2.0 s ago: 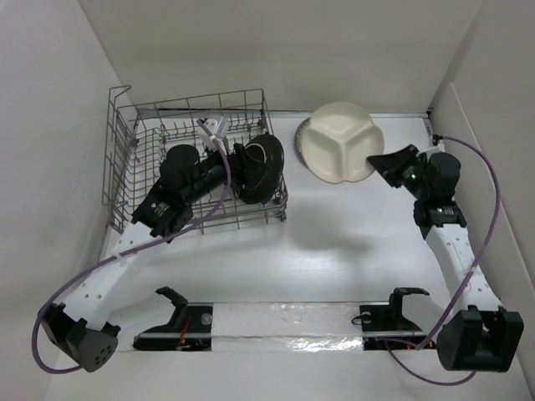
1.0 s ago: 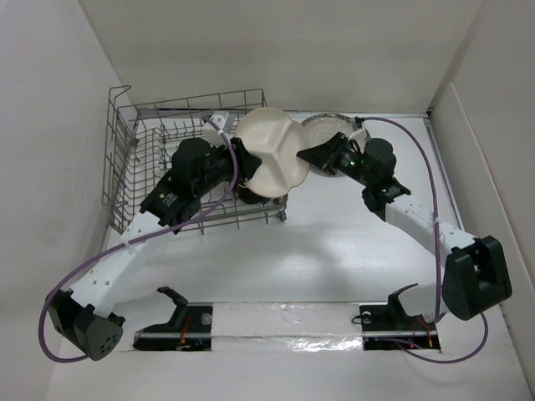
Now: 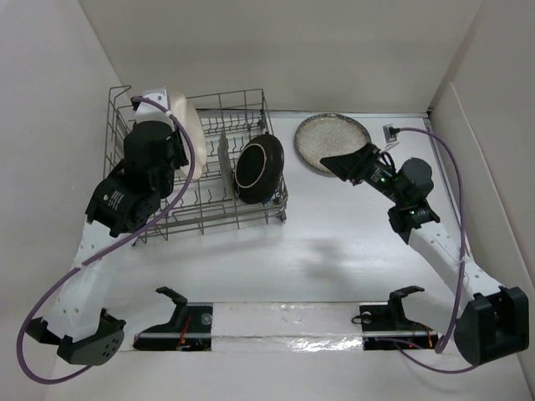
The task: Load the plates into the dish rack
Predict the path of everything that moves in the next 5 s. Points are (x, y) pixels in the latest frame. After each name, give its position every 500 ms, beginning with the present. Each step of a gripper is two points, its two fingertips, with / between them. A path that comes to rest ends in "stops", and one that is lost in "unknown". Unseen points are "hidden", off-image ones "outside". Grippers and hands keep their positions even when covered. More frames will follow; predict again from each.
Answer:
cream divided plate: (186, 134) (203, 152) (212, 163) (215, 170) stops
speckled plate with dark rim: (333, 144) (333, 144) (333, 144) (333, 144) (333, 144) (333, 144) (333, 144) (328, 137) (343, 168) stops
robot's left gripper: (164, 141)/(176, 140) (187, 153)/(197, 154) (197, 160)/(206, 161) (202, 173)/(211, 174) (197, 161)/(222, 162) (200, 141)/(205, 141) (209, 149)/(215, 149) (210, 147)/(216, 147) (217, 149)/(223, 150) stops
robot's right gripper: (321, 158)/(326, 159) (324, 167)/(332, 168) (325, 168)/(332, 169) (324, 168)/(332, 169) (334, 160)/(345, 166) (356, 167)/(364, 181) (356, 158)/(360, 170) (355, 158)/(355, 158) (370, 192)/(370, 192) (369, 188)/(375, 198) (374, 188)/(376, 191)

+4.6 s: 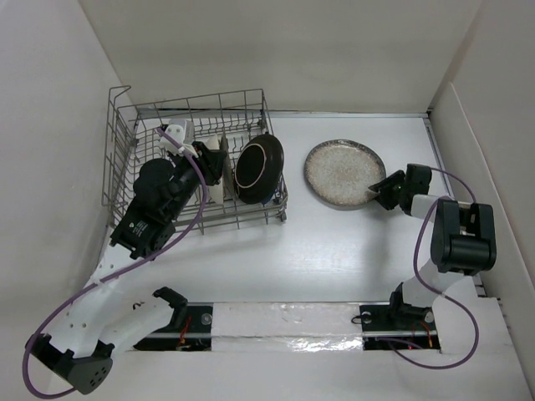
speckled plate with dark rim: (344, 173) (346, 170) (348, 167) (356, 150) (365, 140) (361, 137) (356, 131) (306, 111) (229, 124) (202, 140) (176, 156)
robot's left gripper: (219, 150)/(225, 151) (218, 150)/(224, 151) (230, 150)/(239, 151) (292, 138)/(311, 143) (315, 135)/(337, 138) (328, 146)/(336, 145) (326, 135)/(330, 134) (273, 97)/(277, 96) (162, 104)/(168, 103) (128, 127)/(134, 125) (141, 128)/(146, 128)
robot's right gripper: (371, 188)/(376, 196) (373, 187)/(373, 187) (379, 190)/(379, 190) (384, 172)/(383, 173) (390, 163)/(389, 164) (384, 164)/(383, 166) (373, 166)/(369, 173) (368, 150)/(362, 157) (346, 160)/(349, 165) (342, 162)/(346, 168) (340, 164)/(345, 169)

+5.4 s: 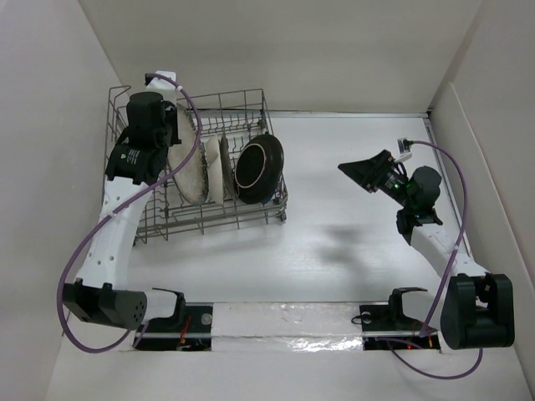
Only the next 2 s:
speckled plate with dark rim: (186, 155) (192, 162) stops
robot's left gripper: (163, 124)/(168, 124) (174, 132)/(178, 133) (169, 135)/(187, 136) (140, 124)/(180, 113) (117, 155)/(155, 145)
robot's right gripper: (340, 164)/(345, 169) (340, 164)/(345, 169) (340, 165)/(346, 171) (340, 163)/(350, 169) (338, 151)/(350, 153)

